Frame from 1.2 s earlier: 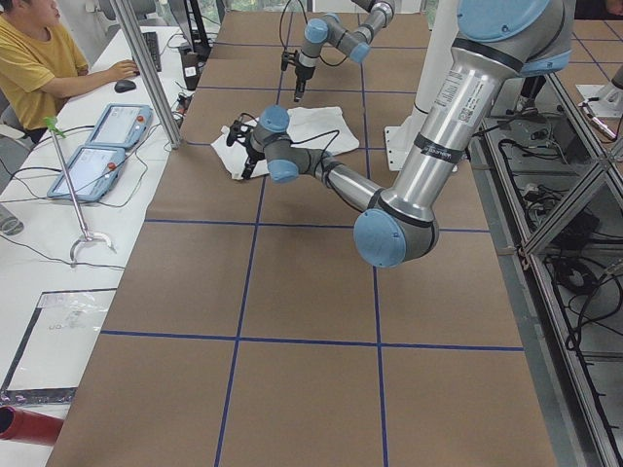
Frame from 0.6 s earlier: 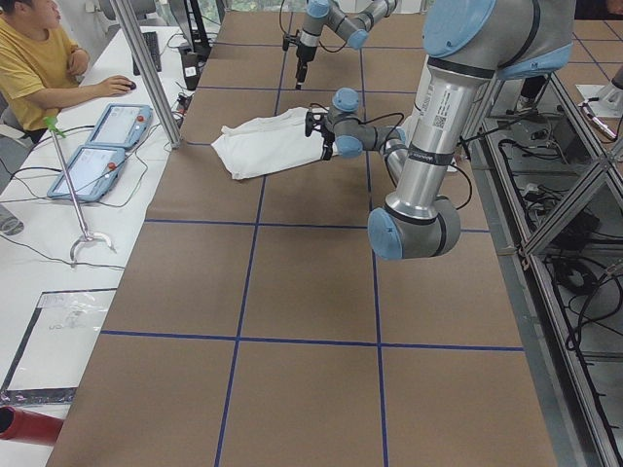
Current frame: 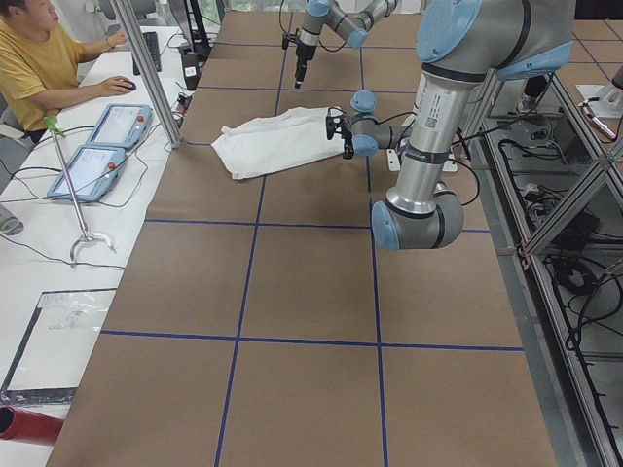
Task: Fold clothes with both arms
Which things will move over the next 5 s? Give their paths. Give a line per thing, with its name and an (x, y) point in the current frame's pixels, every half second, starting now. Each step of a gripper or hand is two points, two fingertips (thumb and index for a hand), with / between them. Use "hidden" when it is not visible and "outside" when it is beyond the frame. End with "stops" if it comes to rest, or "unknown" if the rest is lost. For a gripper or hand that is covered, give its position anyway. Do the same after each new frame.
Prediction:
human hand on the right: (125, 81)/(135, 85) (121, 74)/(131, 76) (117, 67)/(127, 68) (126, 66)/(135, 69) (131, 65)/(139, 68) (129, 66)/(138, 69) (124, 72)/(133, 75) (119, 78)/(130, 81) (123, 80)/(134, 84) stops
human hand on the left: (124, 42)/(129, 36) (124, 47)/(131, 46) (125, 52)/(132, 56) stops
robot's left gripper: (344, 158)/(343, 140) (346, 154)/(344, 139) (352, 152)/(350, 139) (351, 145)/(350, 143) (349, 144)/(349, 144) (350, 146)/(350, 146) (350, 146)/(350, 146) (350, 146)/(350, 146) (350, 146)/(350, 146) (350, 143)/(350, 143) (351, 122)/(351, 122)
robot's right gripper: (297, 90)/(297, 80) (297, 90)/(297, 80) (297, 90)/(298, 80) (297, 91)/(298, 81) (303, 97)/(306, 88) (319, 112)/(325, 103) (329, 119)/(336, 110) (333, 121)/(339, 113) (336, 120)/(338, 118) (337, 118)/(337, 118) (345, 94)/(345, 93)

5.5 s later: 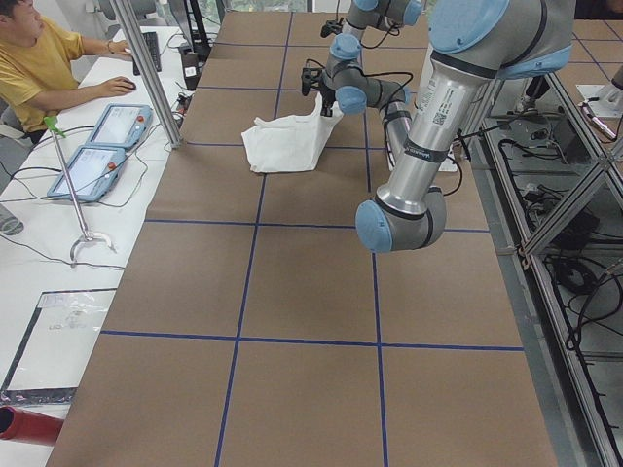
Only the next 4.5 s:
white shirt: (290, 139) (282, 140) (275, 142) (268, 143) stops
human hand on the right: (125, 81)/(135, 85) (125, 81)/(136, 85) (125, 81)/(136, 85) (125, 81)/(136, 85) (125, 81)/(136, 85) (125, 80)/(136, 84) (125, 80)/(136, 84) (124, 80)/(136, 83) (119, 77)/(131, 80) (115, 75)/(126, 76)
robot's left gripper: (322, 115)/(322, 115) (277, 122)/(277, 121) (245, 145)/(245, 145) (234, 160)/(237, 150) (221, 180)/(234, 163) (191, 223)/(216, 207) (216, 315)/(239, 288) (253, 340)/(269, 307) (256, 337)/(271, 304) (256, 335)/(271, 302)
robot's right gripper: (332, 84)/(333, 84) (289, 94)/(289, 94) (255, 107)/(255, 106) (242, 109)/(248, 103) (238, 83)/(246, 72) (257, 37)/(258, 27) (290, 13)/(288, 4) (305, 14)/(303, 5) (308, 15)/(306, 6) (310, 16)/(308, 7)

